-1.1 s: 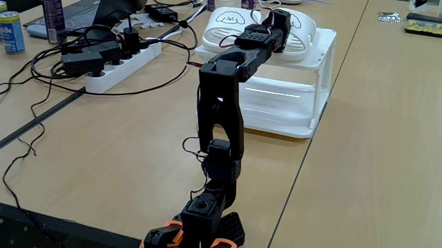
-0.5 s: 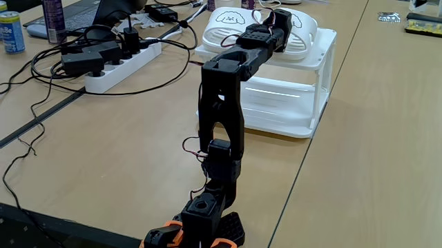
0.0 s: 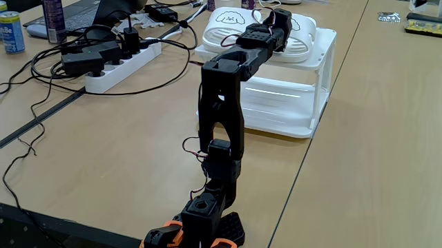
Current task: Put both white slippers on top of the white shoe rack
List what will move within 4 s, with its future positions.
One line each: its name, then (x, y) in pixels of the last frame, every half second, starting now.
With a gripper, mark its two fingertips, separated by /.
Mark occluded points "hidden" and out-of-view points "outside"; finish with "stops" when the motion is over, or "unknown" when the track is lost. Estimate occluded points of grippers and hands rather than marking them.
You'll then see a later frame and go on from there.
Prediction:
gripper: (290, 19)/(286, 31) (286, 17)/(282, 30) (280, 30)/(279, 33) (277, 33)/(276, 34) (265, 21)/(265, 21) (222, 9)/(222, 9) (203, 44)/(203, 43) stops

